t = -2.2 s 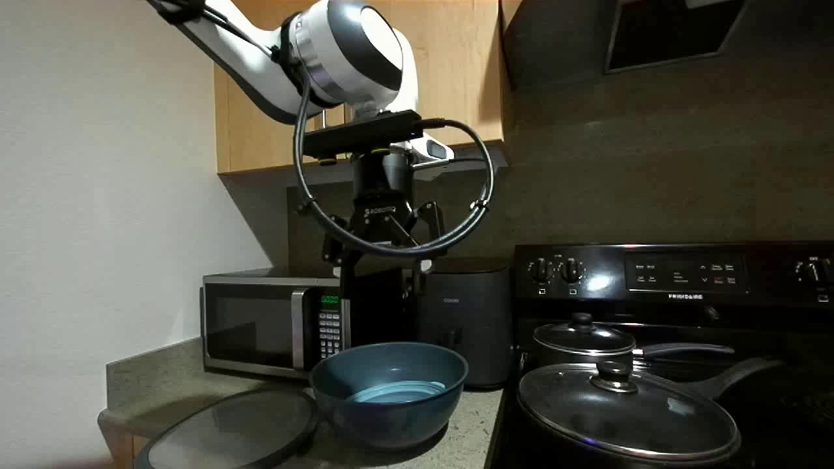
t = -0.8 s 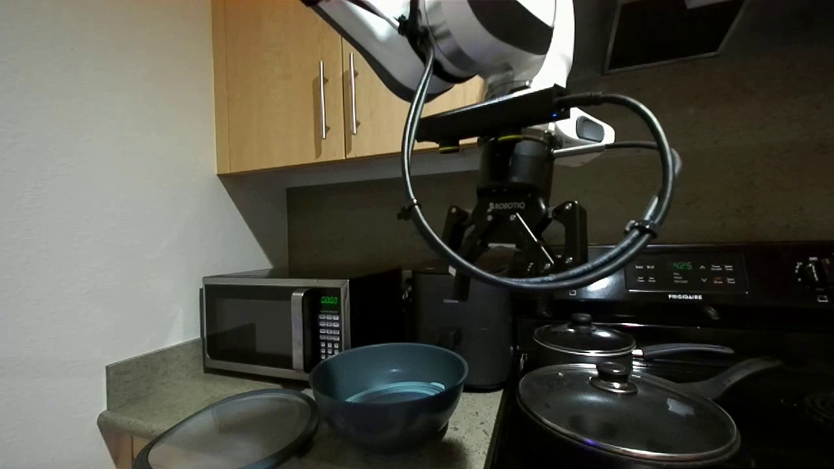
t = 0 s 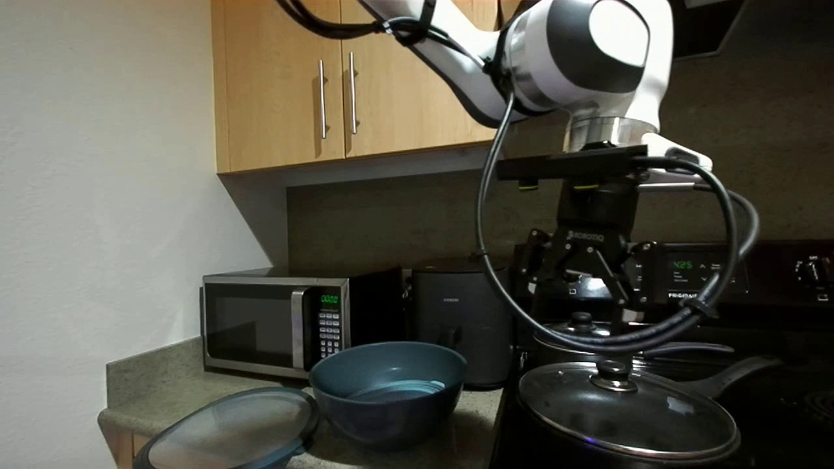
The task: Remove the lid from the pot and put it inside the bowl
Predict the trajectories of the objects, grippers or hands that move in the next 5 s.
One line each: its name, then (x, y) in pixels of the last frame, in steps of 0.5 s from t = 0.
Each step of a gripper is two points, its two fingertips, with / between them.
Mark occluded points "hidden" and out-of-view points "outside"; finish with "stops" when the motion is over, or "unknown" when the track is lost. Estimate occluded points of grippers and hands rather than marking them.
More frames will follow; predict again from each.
gripper: (613, 345)/(540, 319) (630, 352)/(557, 326) (689, 385)/(598, 361) (737, 418)/(637, 393) (713, 393)/(622, 378) (674, 386)/(596, 372) (672, 393)/(595, 379) (661, 397)/(590, 383) (638, 379)/(584, 372) stops

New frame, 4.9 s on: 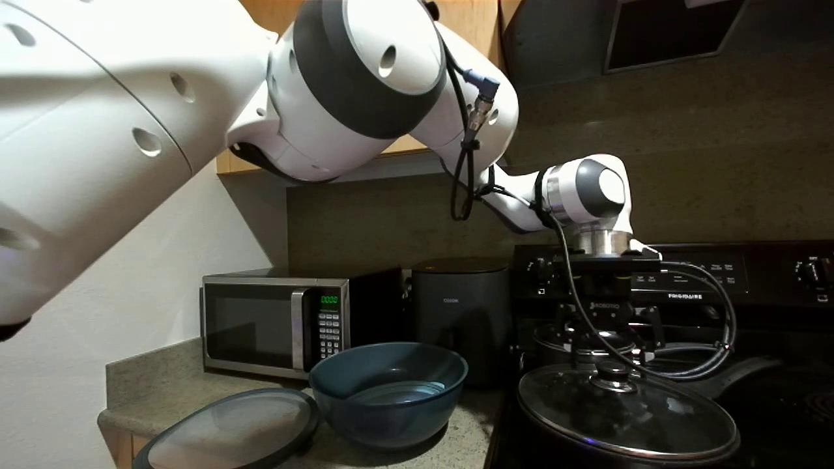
large glass lid with black knob: (627, 410) (627, 410) (627, 410) (624, 409) (622, 408) (620, 402) (612, 381) (601, 352) (562, 359) (544, 358) (537, 355)
gripper: (643, 378)/(580, 369) (639, 380)/(576, 372) (639, 383)/(574, 373) (635, 385)/(580, 376) (628, 381)/(593, 375) (628, 380)/(593, 374) (617, 338)/(585, 336) (608, 322)/(576, 322) (573, 339)/(545, 342) (541, 331)/(516, 338) (542, 331)/(517, 339)

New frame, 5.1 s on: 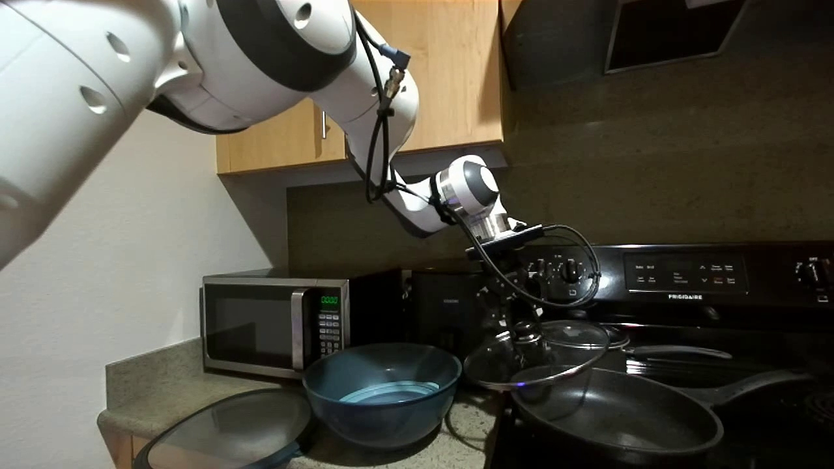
large glass lid with black knob: (536, 354) (505, 296) (483, 268) (446, 308) (406, 349) (405, 351) (406, 348) (406, 346) (400, 356) (383, 382) (379, 385)
gripper: (541, 329)/(517, 337) (509, 266)/(488, 278) (487, 238)/(466, 250) (449, 290)/(429, 301) (406, 331)/(387, 342) (413, 328)/(394, 338) (424, 315)/(403, 324) (415, 326)/(393, 333) (414, 330)/(391, 337) (390, 360)/(366, 368) (398, 347)/(360, 360)

